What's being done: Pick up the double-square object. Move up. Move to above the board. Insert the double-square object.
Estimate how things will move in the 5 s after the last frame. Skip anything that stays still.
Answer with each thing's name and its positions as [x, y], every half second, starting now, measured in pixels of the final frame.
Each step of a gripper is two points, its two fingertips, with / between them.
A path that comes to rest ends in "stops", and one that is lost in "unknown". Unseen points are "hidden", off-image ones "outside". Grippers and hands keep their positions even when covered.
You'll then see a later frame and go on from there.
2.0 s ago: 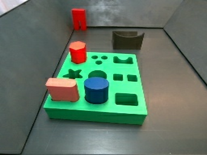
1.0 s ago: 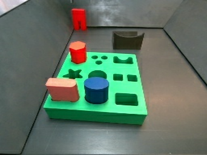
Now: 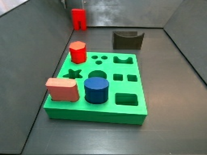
red double-square block: [79, 19] [79, 19] [79, 19] [79, 19] [79, 19] [79, 19] [78, 18] [78, 12] [78, 6] [77, 0] hidden
gripper: [83, 9]/[68, 9] [85, 6]/[70, 6] [86, 11]/[71, 11] [86, 15]/[71, 15] [82, 17]/[75, 16] [82, 16]/[75, 16] [82, 16]/[75, 16] [82, 9]/[75, 9] [82, 2]/[74, 3] outside outside

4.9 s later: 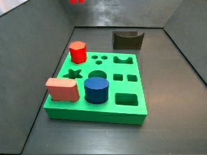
red double-square block: hidden hidden hidden hidden hidden hidden hidden hidden [120, 14] [129, 35] [131, 51]
gripper: outside outside outside outside outside outside outside outside [132, 6]/[112, 7] [141, 37]/[123, 37] [139, 50]/[123, 51]

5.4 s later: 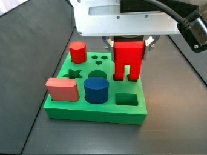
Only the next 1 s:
red double-square block: [128, 60] [126, 68] [126, 74]
gripper: [136, 58]/[121, 59] [134, 67]/[119, 67] [133, 72]/[119, 72]

